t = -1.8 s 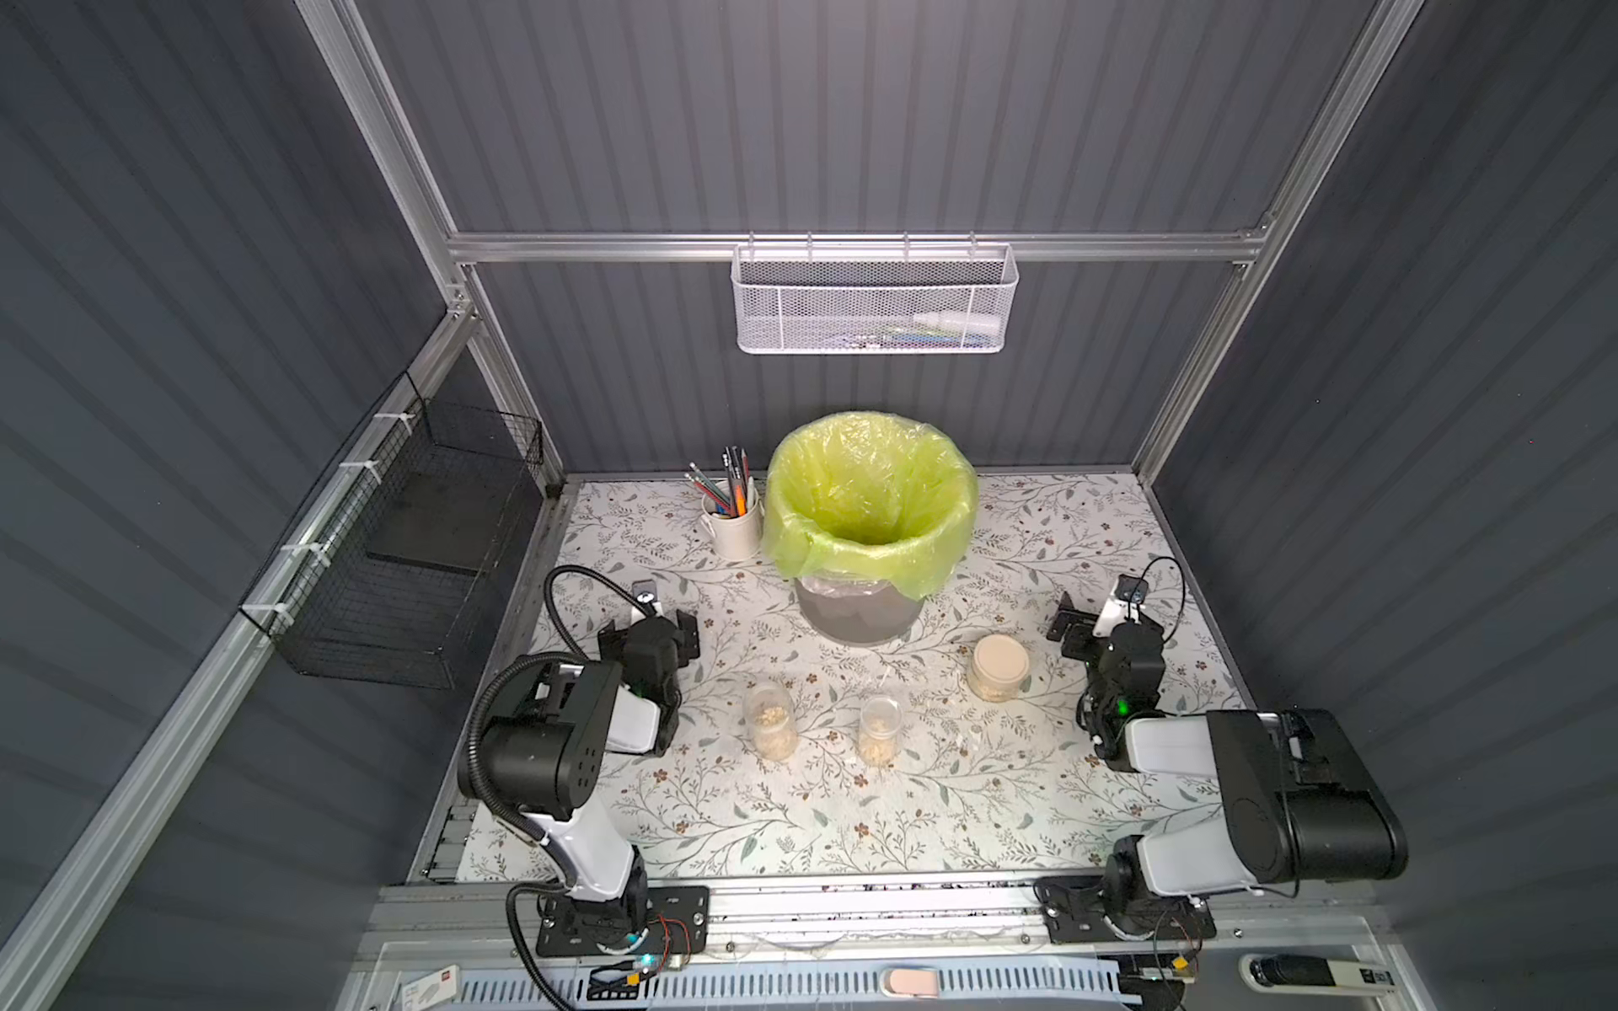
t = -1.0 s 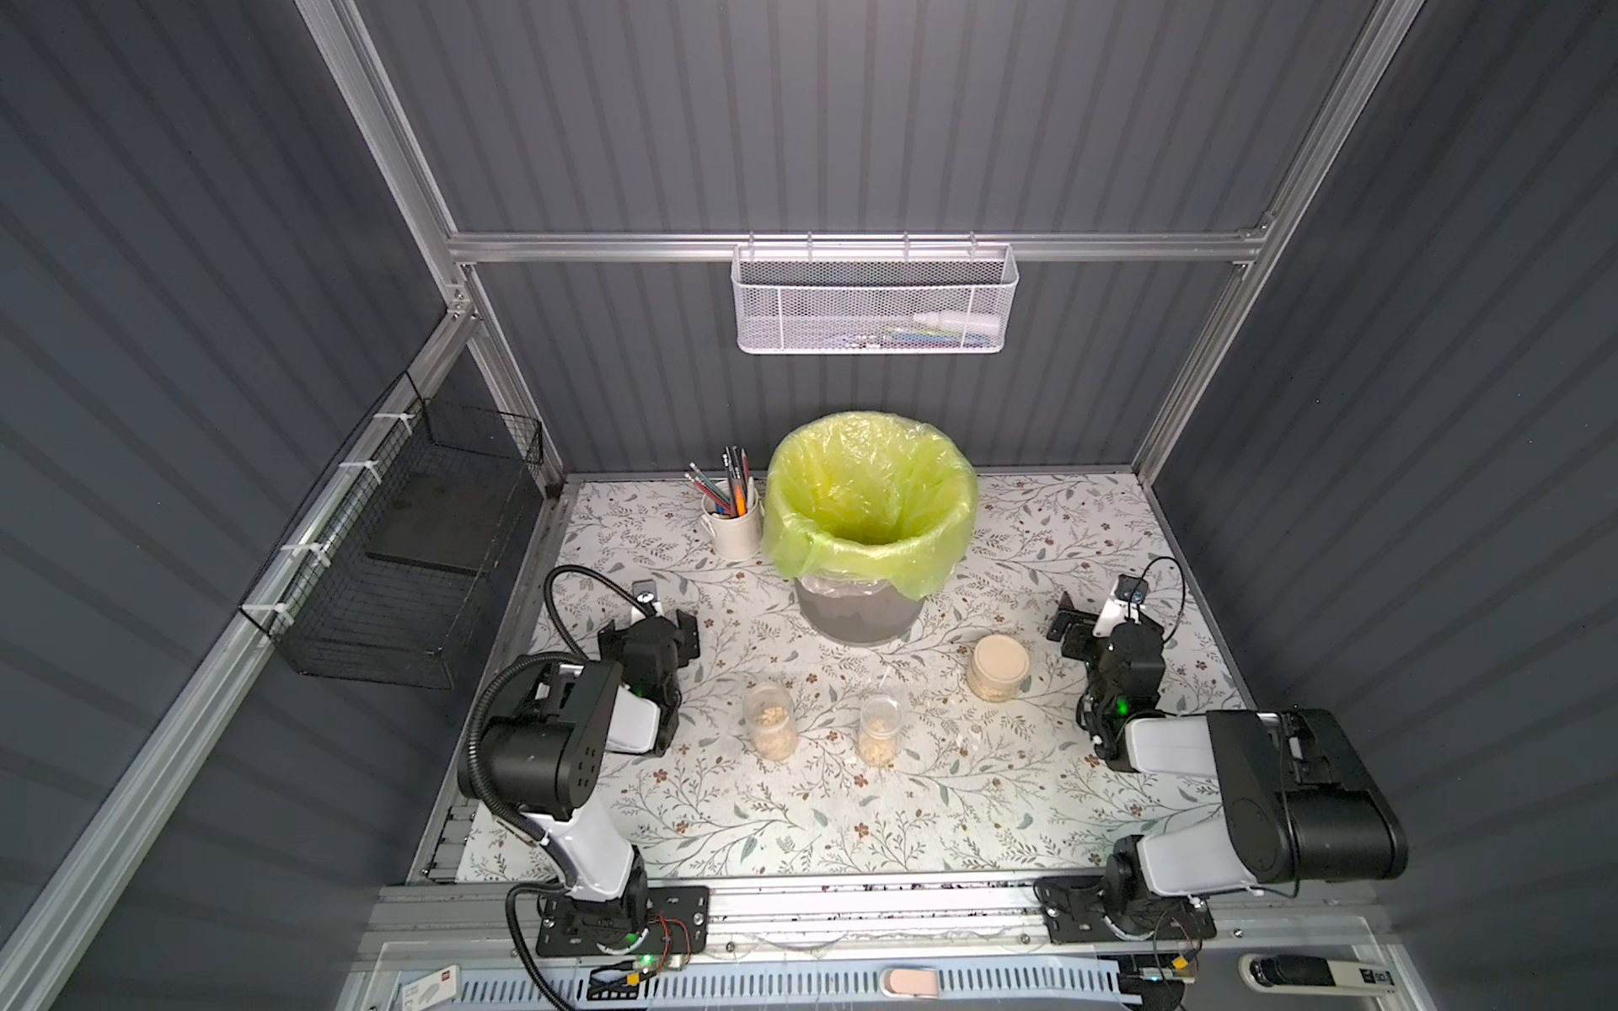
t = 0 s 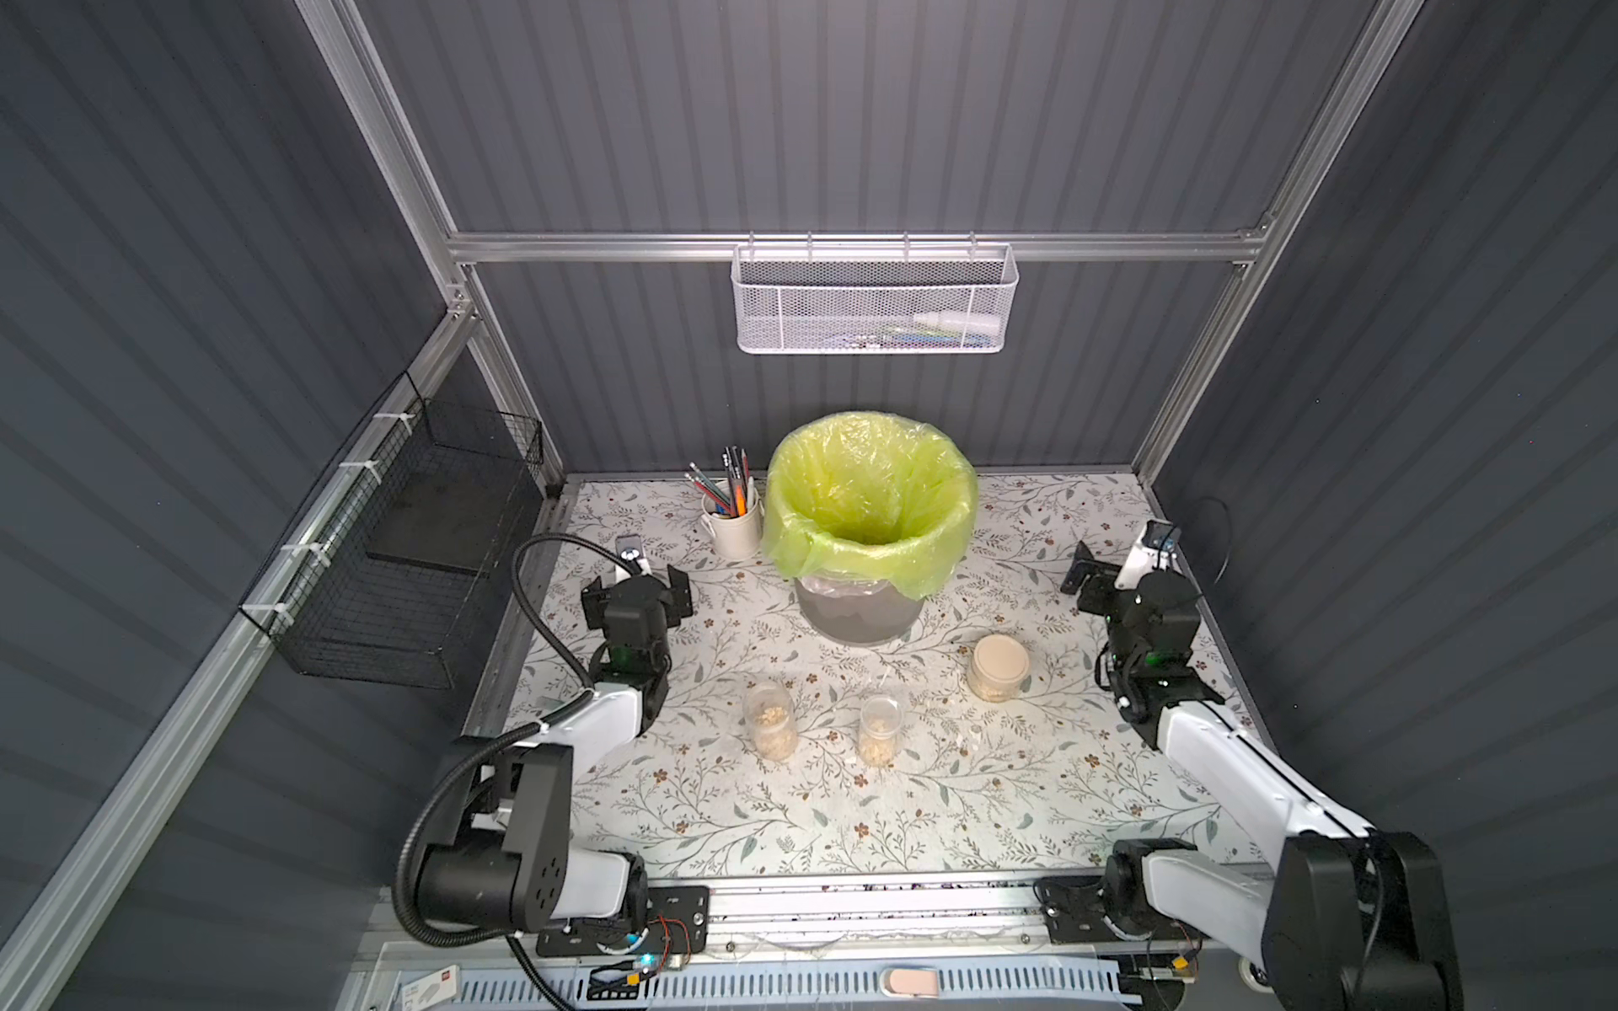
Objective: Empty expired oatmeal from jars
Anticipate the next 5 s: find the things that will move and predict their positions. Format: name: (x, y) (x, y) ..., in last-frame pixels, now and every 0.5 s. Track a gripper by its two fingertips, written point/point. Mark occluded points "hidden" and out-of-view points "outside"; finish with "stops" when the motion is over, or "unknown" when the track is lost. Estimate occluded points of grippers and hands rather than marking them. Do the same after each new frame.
left gripper: (594, 581)/(678, 569) (589, 545)/(659, 538) (624, 564)/(682, 563) (661, 580)/(710, 581) (696, 590)/(742, 590) (701, 604)/(747, 607) (706, 604)/(752, 607) (711, 604)/(757, 607) (716, 605)/(761, 608) (723, 607)/(769, 614) (761, 612)/(806, 633)
right gripper: (1082, 541)/(1155, 556) (1063, 551)/(1123, 562) (1042, 582)/(1060, 615) (1015, 602)/(1008, 646) (985, 603)/(978, 646) (970, 612)/(968, 655) (966, 624)/(965, 669) (964, 634)/(964, 680) (966, 633)/(966, 678) (969, 629)/(968, 672) (990, 624)/(985, 668)

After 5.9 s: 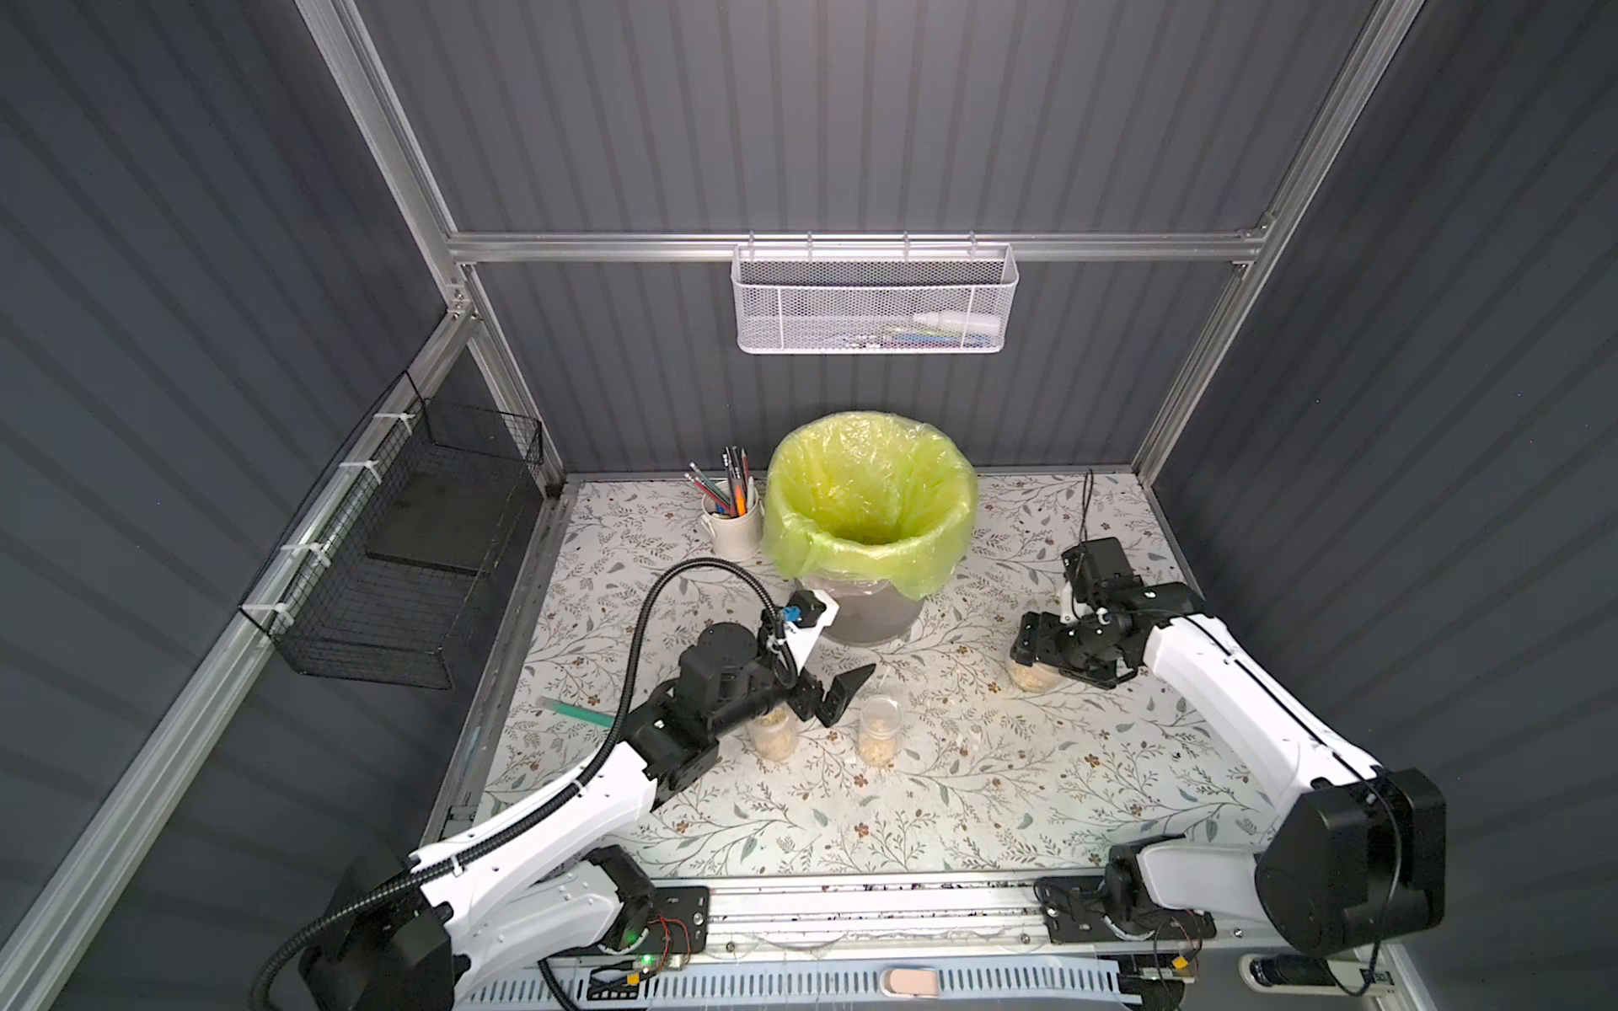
beige jar lid: (1049, 650) (1066, 662) stops
left gripper: (829, 622)/(875, 667) (931, 644)/(961, 705) (1007, 660)/(1027, 730) (1034, 662)/(1050, 731) (1040, 658)/(1054, 725) (1044, 655)/(1057, 720) stops
right gripper: (1029, 617)/(1016, 662) (1051, 624)/(1030, 667) (1067, 628)/(1041, 672) stops

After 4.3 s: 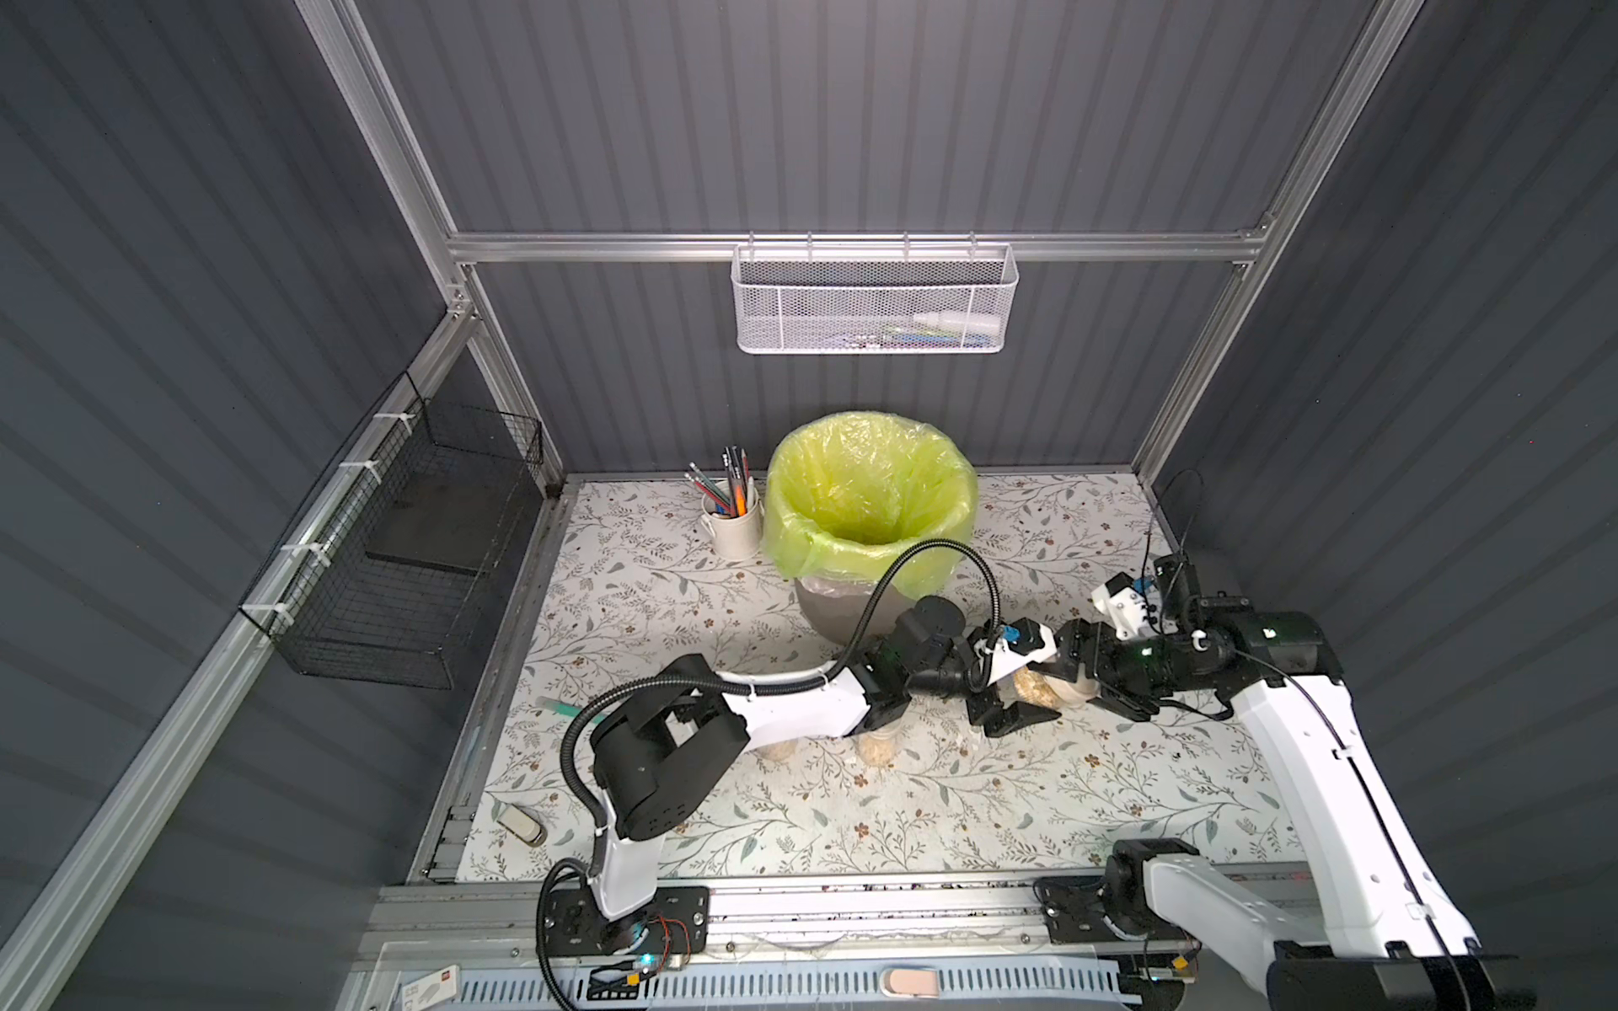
glass oatmeal jar: (1049, 682) (1049, 680) (1044, 677) (1041, 674) (1039, 665) (1034, 655) stops
beige jar lid: (1072, 672) (1072, 670) (1067, 665) (1064, 661) (1058, 653) stops
left gripper: (1049, 655)/(1062, 715) (1049, 652)/(1064, 713) (1044, 650)/(1059, 708) (1041, 646)/(1056, 704) (1035, 640)/(1054, 699) (1026, 629)/(1049, 690) (1017, 623)/(1041, 685) stops
right gripper: (1069, 624)/(1031, 667) (1069, 622)/(1031, 667) (1064, 619)/(1026, 662) (1064, 623)/(1024, 668) (1065, 634)/(1024, 676) (1066, 637)/(1038, 681) (1064, 624)/(1068, 678) (1062, 612)/(1097, 675) (1048, 611)/(1089, 671) (1035, 610)/(1080, 668) (1021, 609)/(1072, 665)

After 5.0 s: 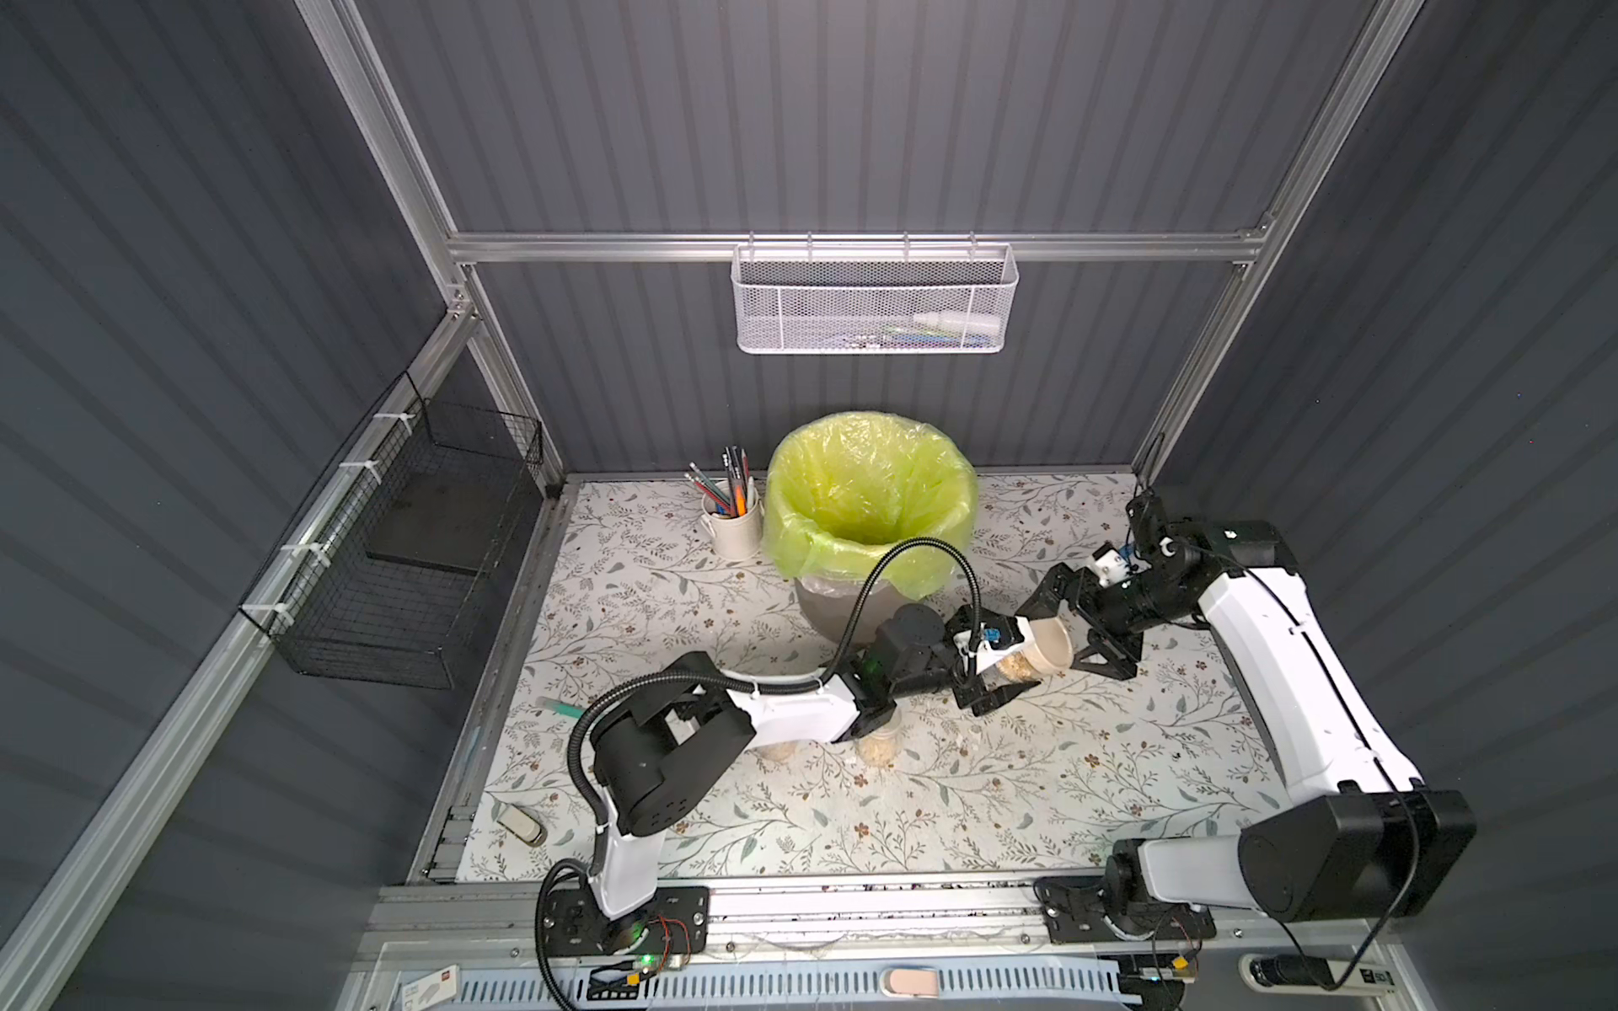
right gripper: (1021, 609)/(1072, 665) (1026, 611)/(1072, 663) (1020, 617)/(1064, 659) (1015, 625)/(1040, 663) (1024, 616)/(1034, 654) (1038, 610)/(1032, 635) (1043, 607)/(1046, 634) (1034, 609)/(1082, 657) (1019, 612)/(1067, 662) (1001, 604)/(1057, 647) (1003, 608)/(1057, 649)

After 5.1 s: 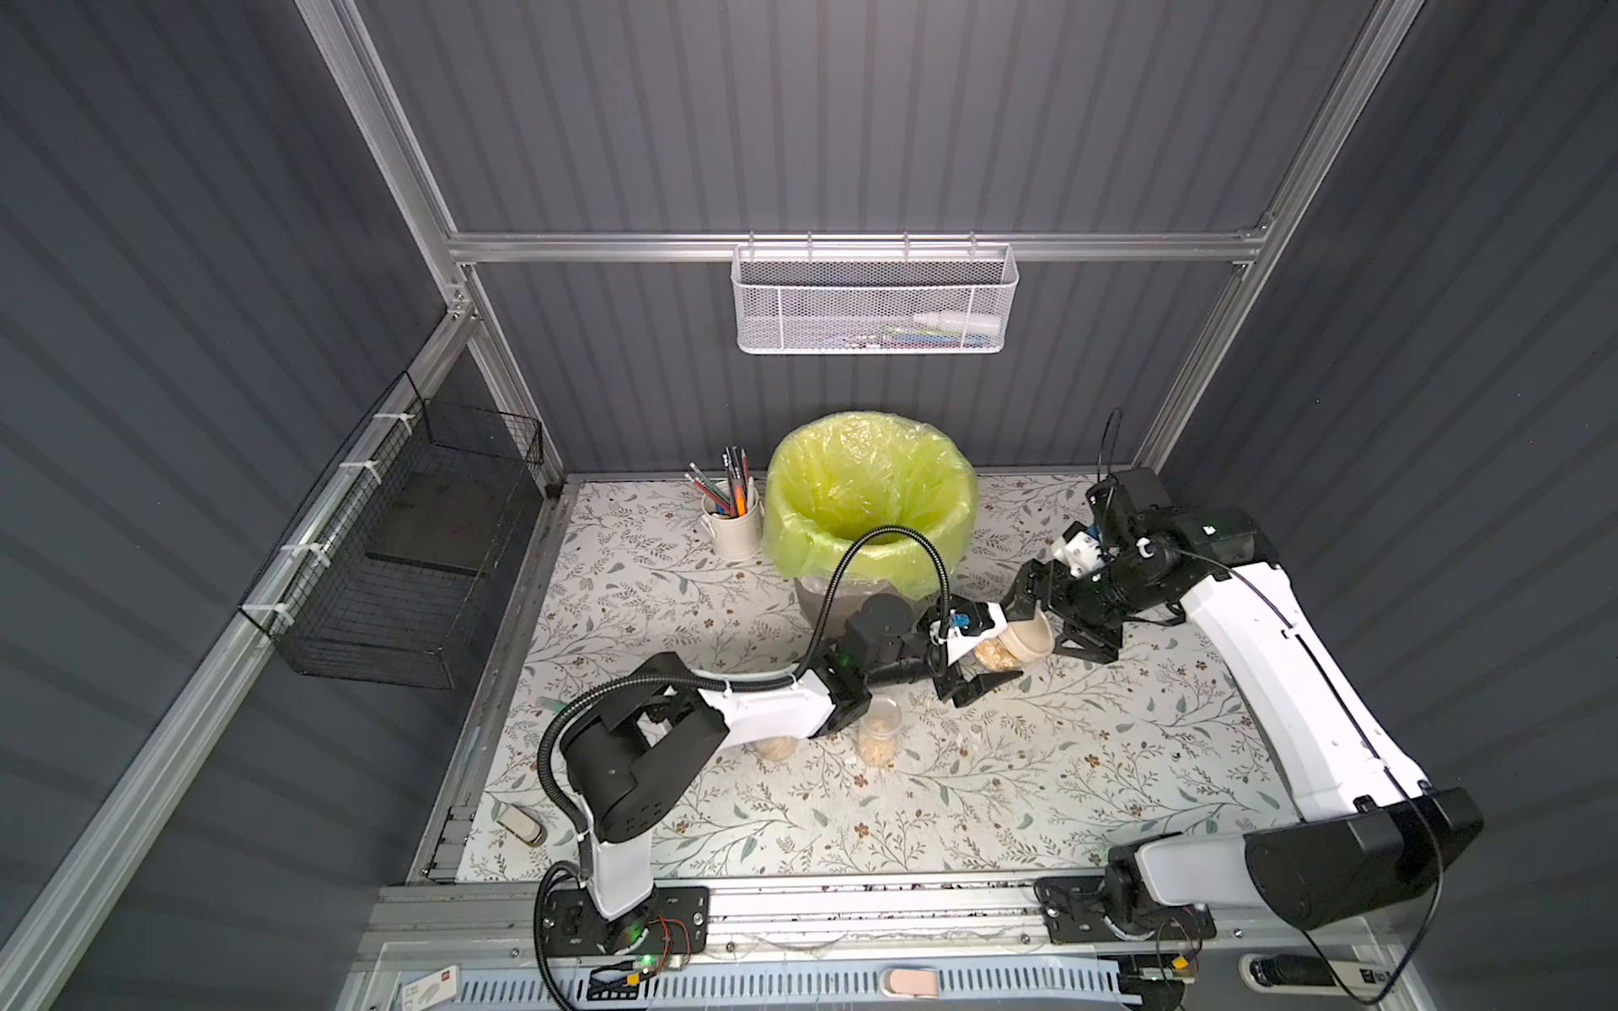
glass oatmeal jar: (1014, 642) (1000, 636) (988, 632) (988, 632) (994, 638) (992, 641) (988, 642) (987, 642) (983, 645) stops
right gripper: (1004, 609)/(1057, 650) (992, 615)/(1034, 644) (988, 616)/(1010, 639) (1011, 599)/(981, 639) (1023, 601)/(983, 647) (1023, 602)/(979, 648) (1019, 602)/(974, 647) (1019, 601)/(976, 648) (1021, 599)/(980, 650) (1032, 599)/(989, 654) (1058, 593)/(1013, 640)

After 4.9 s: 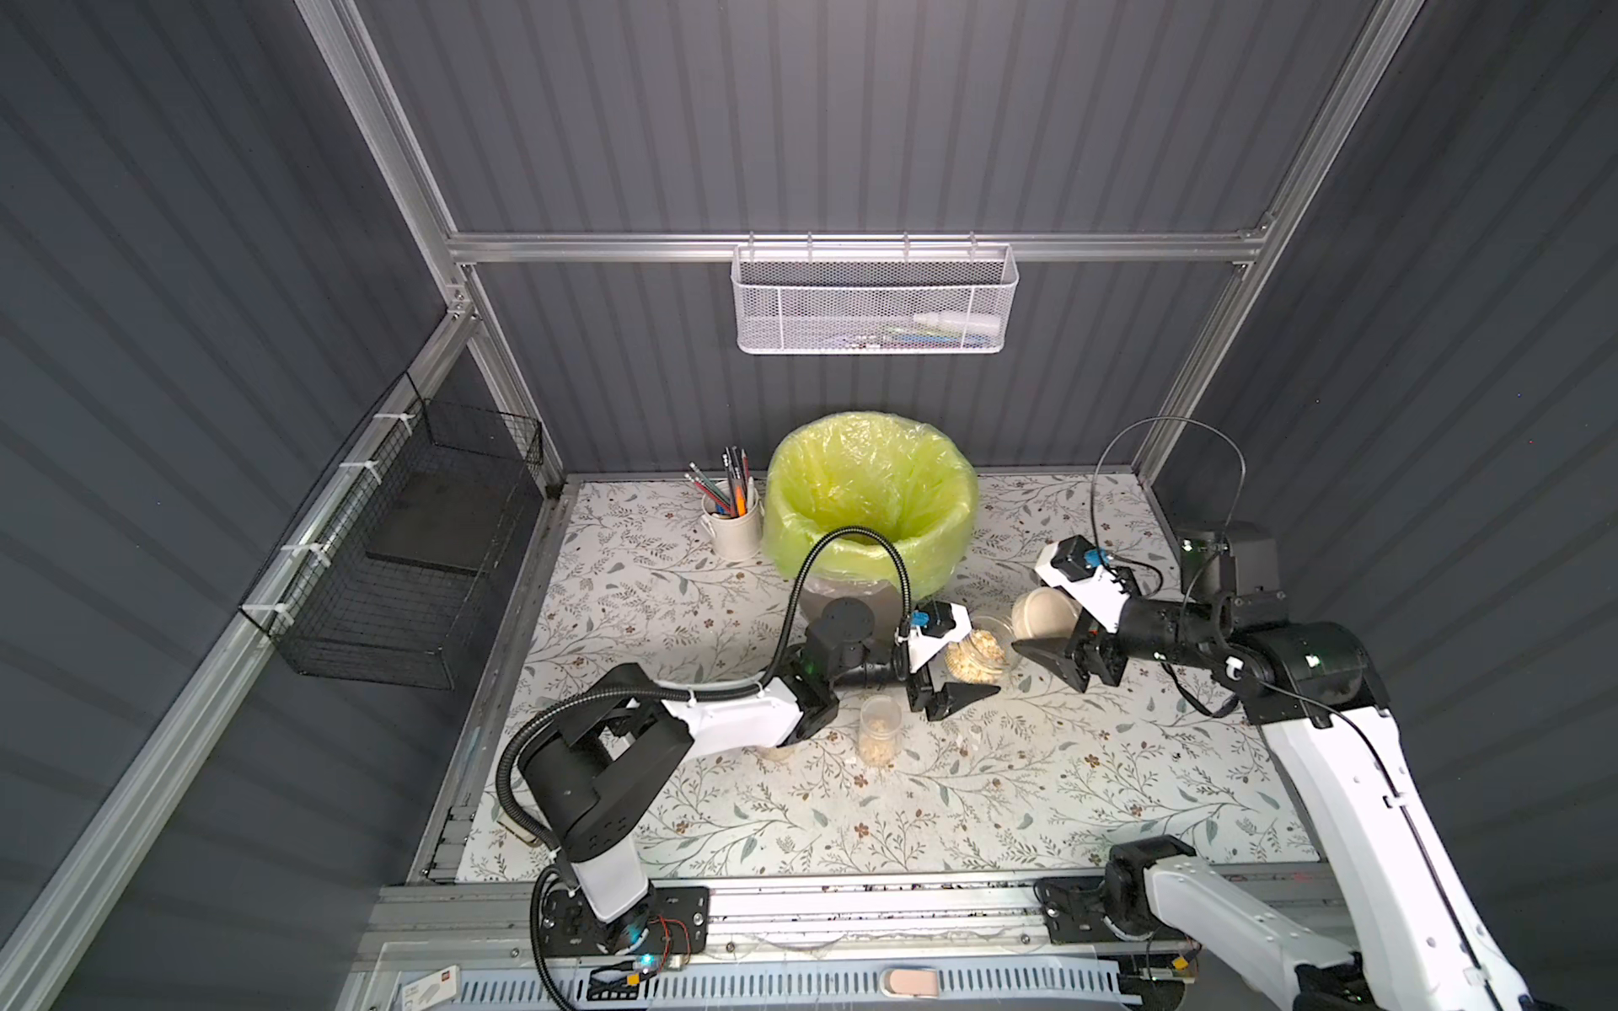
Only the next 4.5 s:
glass oatmeal jar: (976, 652) (966, 645) (953, 645) (949, 647) (948, 647) (948, 647) (947, 646) (943, 638) (942, 615) (933, 564)
beige jar lid: (1044, 619) (1057, 607) (1072, 627) (1085, 638) (1074, 651) stops
left gripper: (978, 624)/(1001, 687) (966, 619)/(988, 682) (948, 619)/(973, 682) (944, 619)/(969, 680) (943, 619)/(968, 680) (943, 619)/(968, 680) (942, 618)/(967, 679) (938, 610)/(963, 673) (937, 586)/(963, 649) (927, 534)/(955, 596)
right gripper: (1057, 594)/(1011, 645) (1069, 586)/(1024, 612) (1057, 594)/(1036, 624) (1059, 598)/(1050, 638) (1050, 604)/(1043, 643) (1047, 603)/(1039, 643) (1054, 590)/(1045, 631) (1062, 576)/(1059, 617) (1026, 602)/(1052, 638) (1021, 570)/(1046, 598)

